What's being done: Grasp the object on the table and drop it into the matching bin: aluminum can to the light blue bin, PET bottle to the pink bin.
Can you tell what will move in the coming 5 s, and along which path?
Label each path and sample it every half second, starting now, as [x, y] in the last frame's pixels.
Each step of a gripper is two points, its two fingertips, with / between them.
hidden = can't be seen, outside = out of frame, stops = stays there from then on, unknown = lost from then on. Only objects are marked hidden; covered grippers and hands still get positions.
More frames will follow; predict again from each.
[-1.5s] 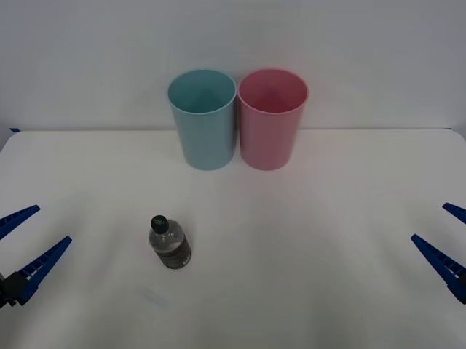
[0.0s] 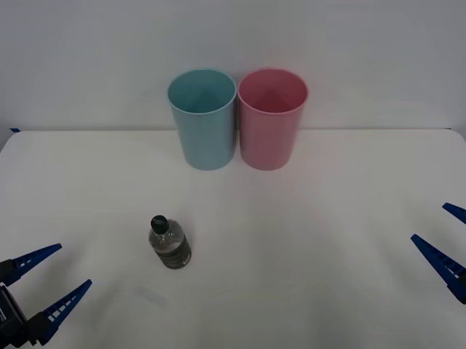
plastic bottle with dark cap: [170, 243] [170, 243] [170, 243] [170, 243] [170, 243] [170, 243] [166, 241] [161, 240] [137, 217] [109, 182] [112, 126]
robot's left gripper: [87, 281]/[59, 248] [114, 297]/[89, 260] [139, 293]/[113, 257] [163, 276]/[136, 244] [183, 260]/[154, 230] [193, 252]/[164, 223] [185, 244]/[171, 229] [175, 237]/[169, 231] [153, 218]/[147, 213] [121, 176]/[115, 173] [129, 117]/[123, 115]

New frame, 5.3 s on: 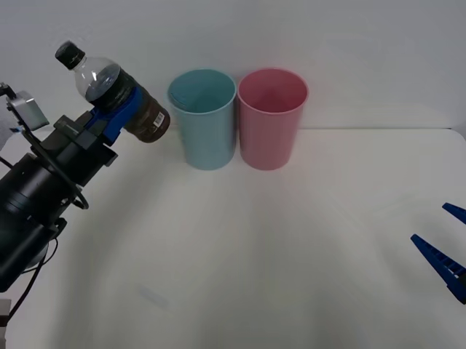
plastic bottle with dark cap: [118, 95] [165, 63] [212, 31] [253, 21] [273, 13] [275, 19] [267, 100] [273, 119] stops
robot's left gripper: [135, 89]/[129, 87] [174, 54]/[168, 52] [228, 27]/[221, 24] [270, 18]/[262, 13] [287, 10]/[278, 5] [296, 15]/[270, 1] [302, 20]/outside [261, 28]/[222, 10] [199, 53]/[161, 34] [142, 86]/[107, 61] [97, 128]/[63, 95]

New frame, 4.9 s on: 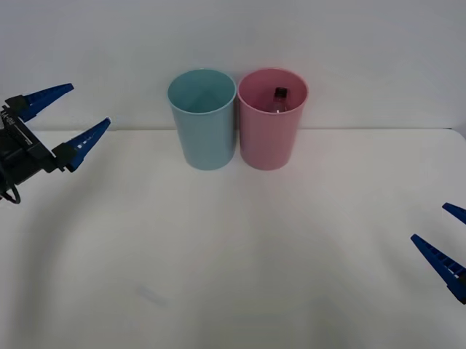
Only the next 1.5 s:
plastic bottle with dark cap: [277, 121] [270, 123] stops
robot's left gripper: [103, 122]/[69, 90] [67, 173]/[33, 139] [43, 201]/[9, 165] [34, 210]/outside

